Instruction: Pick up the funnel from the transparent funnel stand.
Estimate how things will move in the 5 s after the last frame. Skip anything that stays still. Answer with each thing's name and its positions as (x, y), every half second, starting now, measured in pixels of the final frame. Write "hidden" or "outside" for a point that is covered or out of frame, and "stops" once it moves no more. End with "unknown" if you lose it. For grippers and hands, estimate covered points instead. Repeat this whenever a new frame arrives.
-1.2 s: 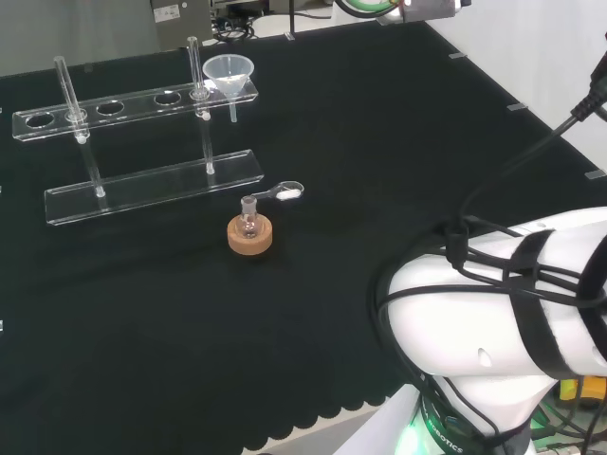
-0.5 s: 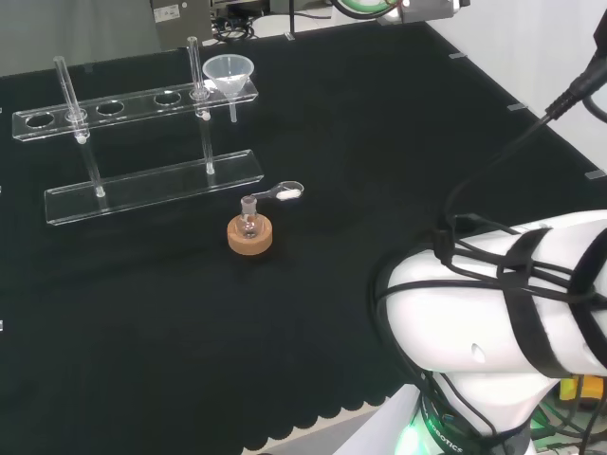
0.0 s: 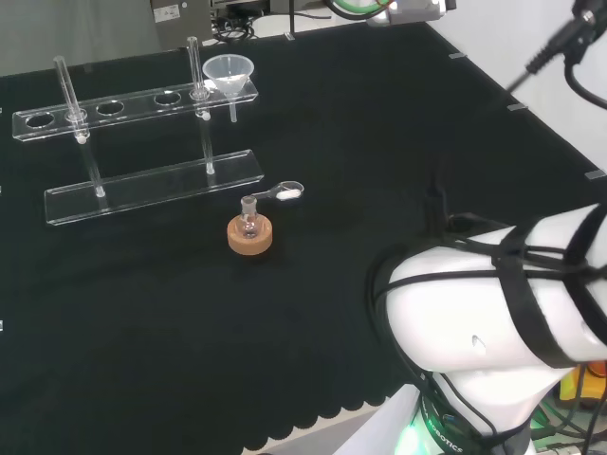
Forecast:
robot's hand: outside outside outside outside (232, 32) (217, 52) (217, 61) (218, 63) (221, 72) (225, 70) (225, 68)

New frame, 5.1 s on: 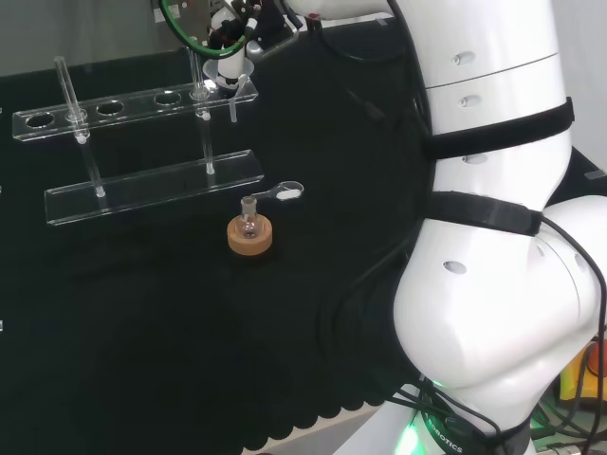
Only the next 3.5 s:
translucent plastic funnel: (230, 78) (230, 78) (230, 78) (230, 78) (230, 79) (230, 74) (226, 43) (229, 28)
robot's hand: (226, 68) (227, 71) (228, 71) (228, 71) (233, 72) (236, 72) (222, 33) (229, 24)

